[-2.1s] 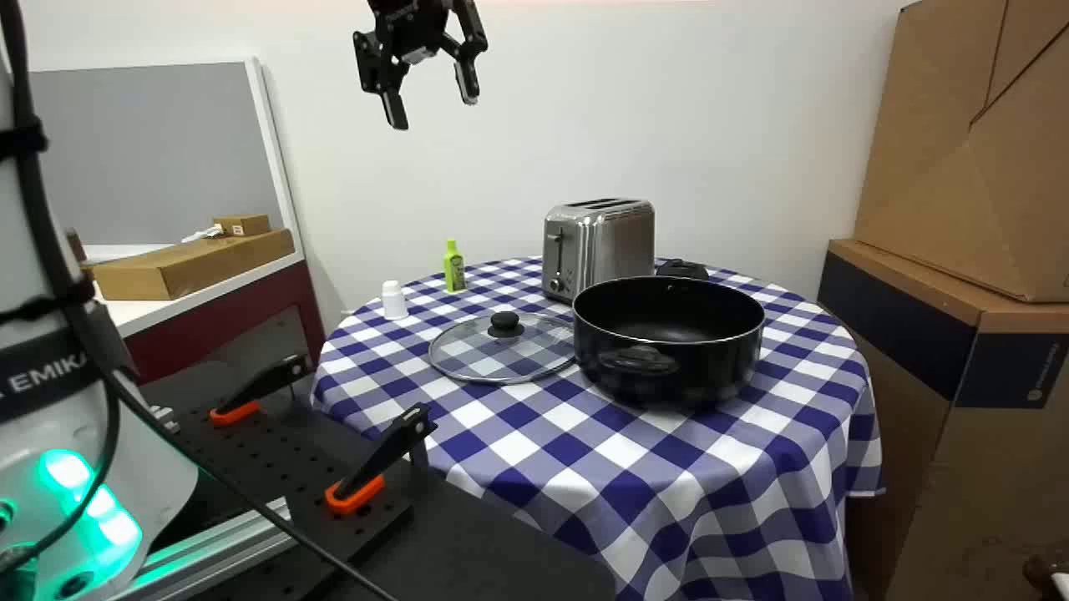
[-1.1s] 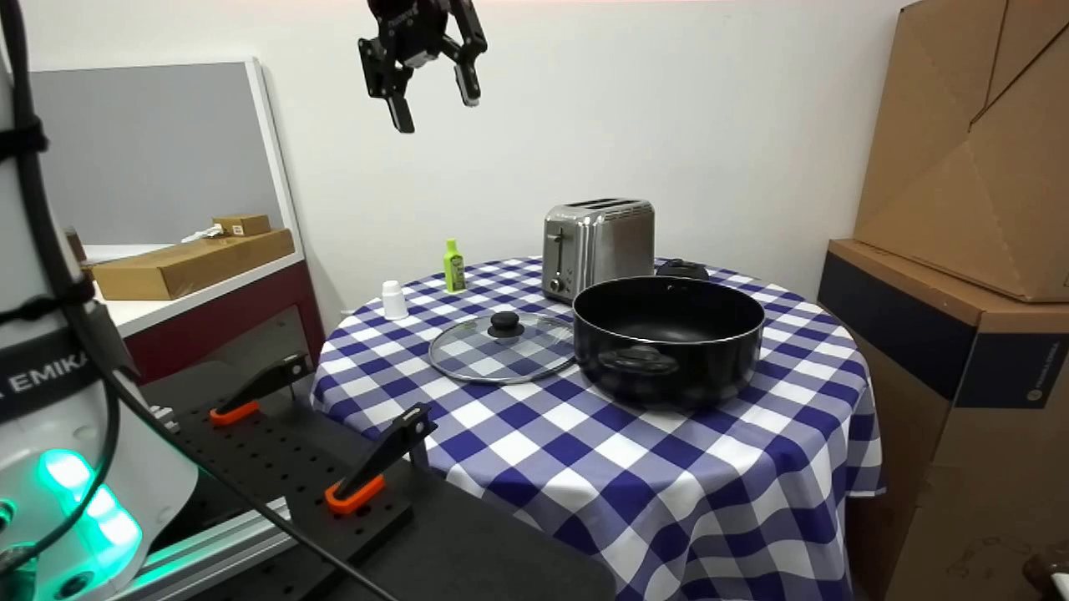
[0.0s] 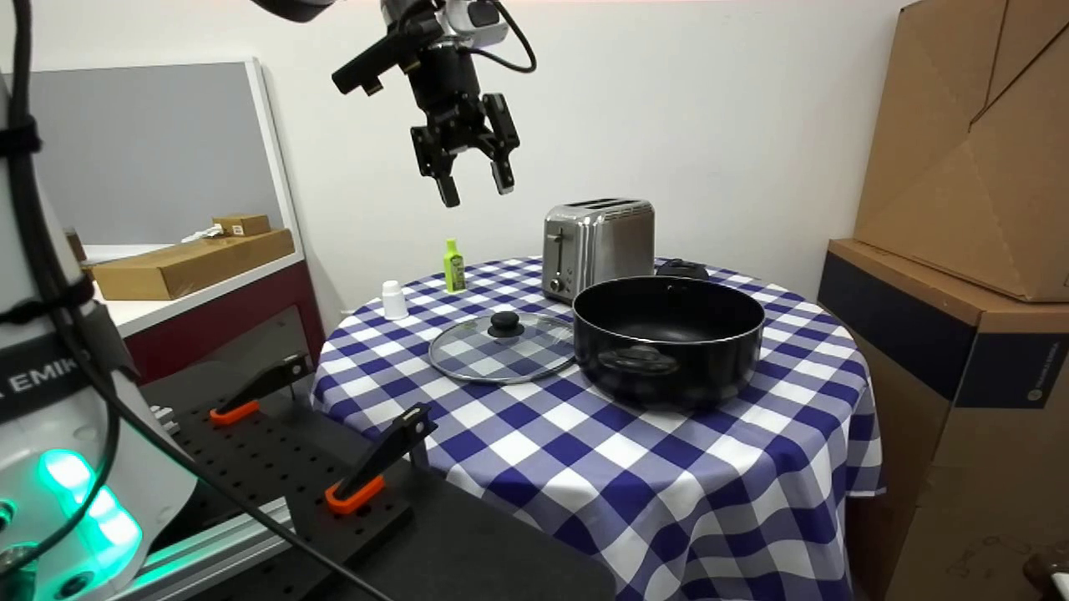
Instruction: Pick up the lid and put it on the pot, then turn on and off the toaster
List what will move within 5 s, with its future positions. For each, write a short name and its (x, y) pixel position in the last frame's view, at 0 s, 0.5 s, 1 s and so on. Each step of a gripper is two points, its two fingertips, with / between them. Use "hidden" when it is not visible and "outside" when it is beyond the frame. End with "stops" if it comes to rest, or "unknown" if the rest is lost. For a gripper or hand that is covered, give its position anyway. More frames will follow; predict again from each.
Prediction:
glass lid with black knob: (504, 346) (504, 346) (504, 346) (504, 346) (504, 346) (506, 346) (507, 343) (501, 324) (494, 271) (517, 217) (574, 217)
gripper: (508, 193)/(459, 206) (528, 224)/(480, 232) (539, 261)/(492, 263) (534, 296)/(489, 293) (534, 312)/(488, 308) (527, 321)/(485, 317) (523, 327)/(498, 325) (517, 320)/(492, 318) (508, 254)/(480, 254) (525, 179)/(495, 182) (593, 190)/(560, 192)

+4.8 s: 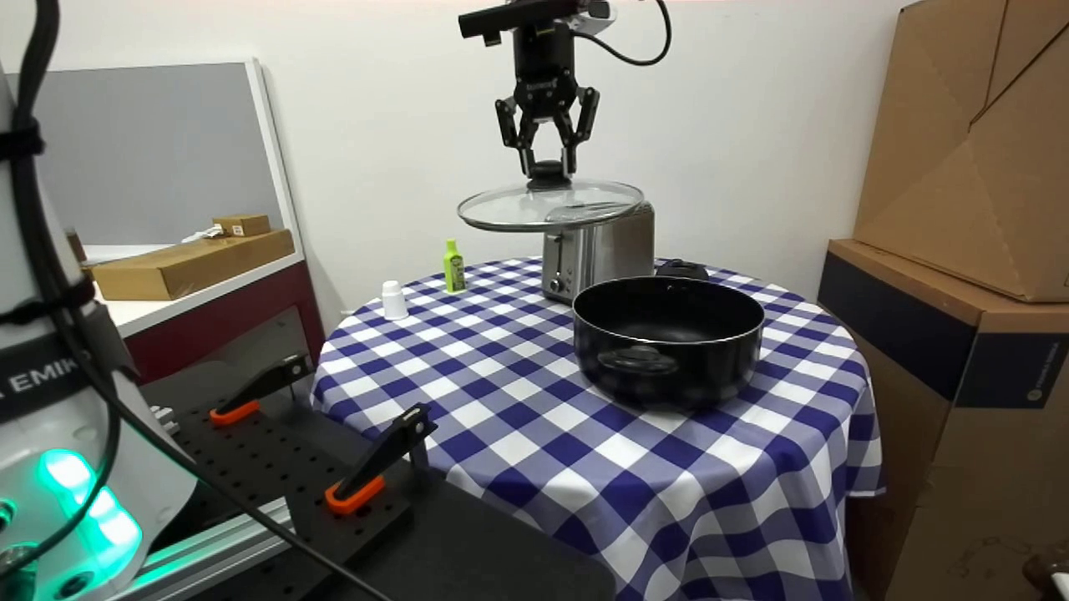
glass lid with black knob: (551, 204) (601, 233) (634, 257) (662, 275) (673, 282) (670, 296) (668, 300) (666, 302) stops
gripper: (567, 178)/(535, 181) (622, 210)/(586, 210) (656, 231)/(620, 231) (676, 248)/(642, 250) (685, 257)/(652, 259) (684, 273)/(651, 274) (684, 279)/(652, 280) (681, 281)/(649, 278) stops

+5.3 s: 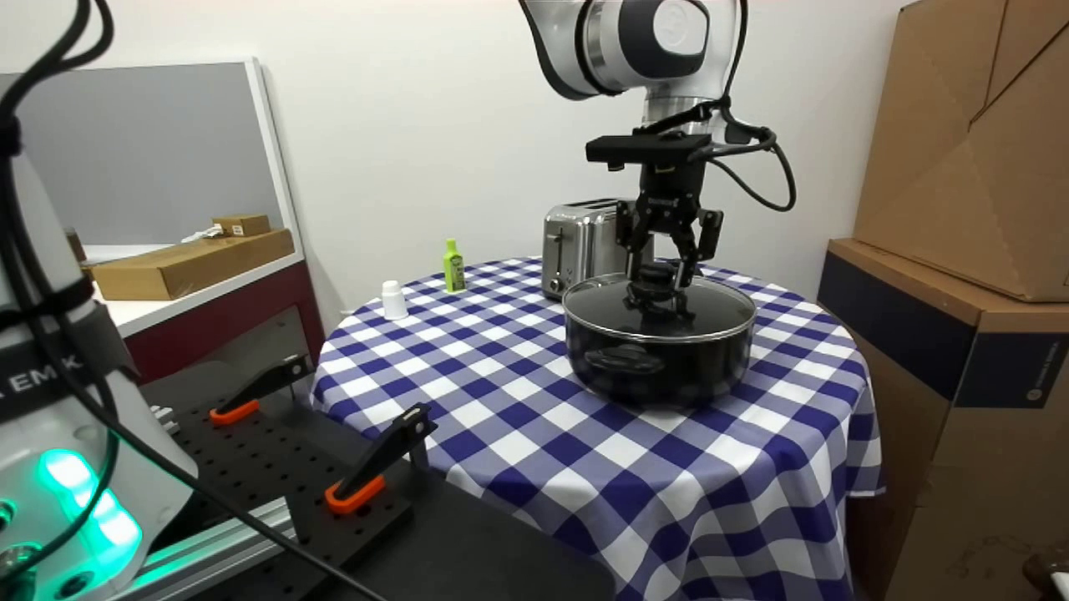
toaster lever: (553, 235) (553, 235) (553, 235) (553, 235) (553, 235) (553, 235) (553, 237) (553, 245) (553, 253) (553, 260) (553, 266)
gripper: (679, 291)/(636, 282) (680, 273)/(624, 263) (607, 208)/(571, 209) (527, 176)/(519, 177) (539, 200)/(538, 200) (565, 218)/(565, 218) (562, 223)/(562, 223) (560, 232)/(560, 232) (556, 244)/(556, 244) (559, 267)/(559, 267) (560, 268)/(560, 268)

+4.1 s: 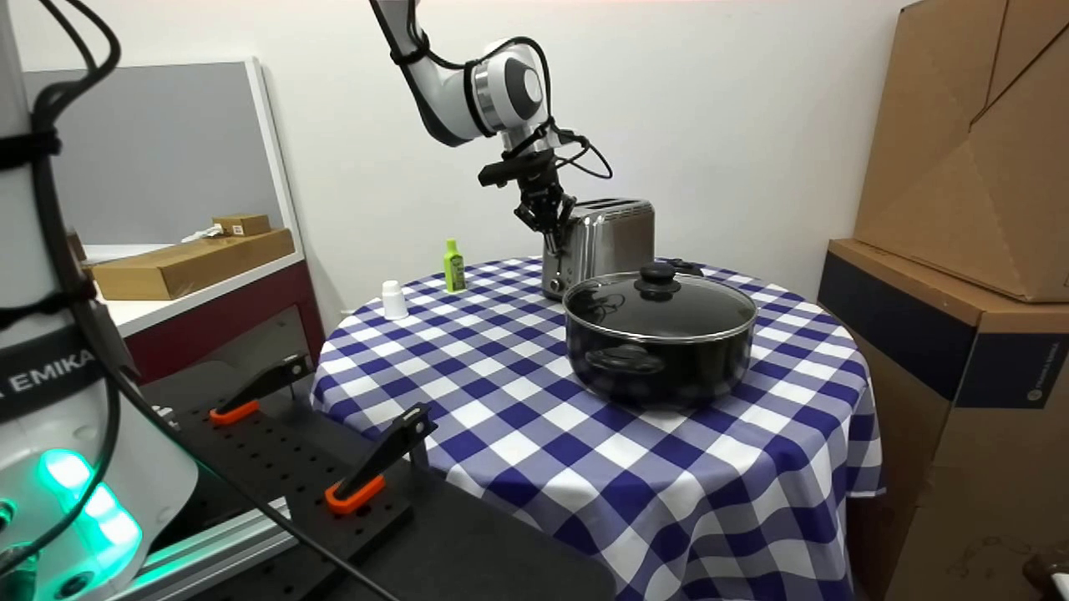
gripper: (556, 249)/(556, 249) (560, 268)/(559, 268) (560, 268)/(560, 268) (554, 269)/(553, 269) (546, 274)/(546, 274) (546, 292)/(545, 292) (555, 294)/(555, 294) (563, 300)/(561, 301) (590, 284)/(563, 292) (603, 279)/(561, 291) (603, 279)/(562, 292)

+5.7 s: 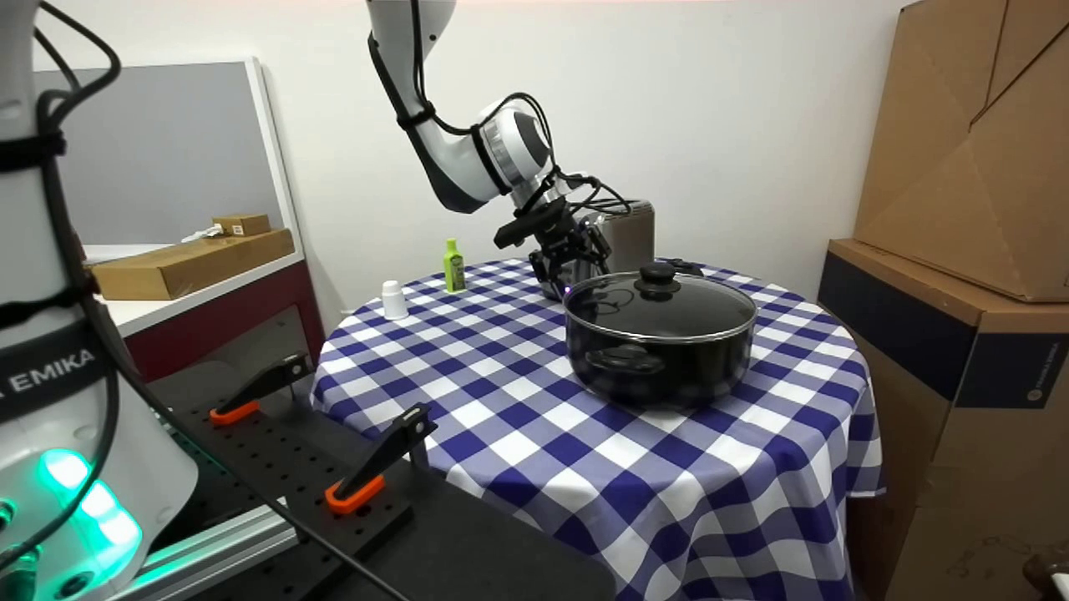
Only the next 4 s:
gripper: (605, 282)/(566, 296) (607, 279)/(568, 293) (606, 279)/(568, 293) (606, 278)/(567, 291) (606, 280)/(568, 291) (603, 277)/(564, 286) (577, 266)/(537, 269) (546, 234)/(503, 237) (474, 217)/(438, 215)

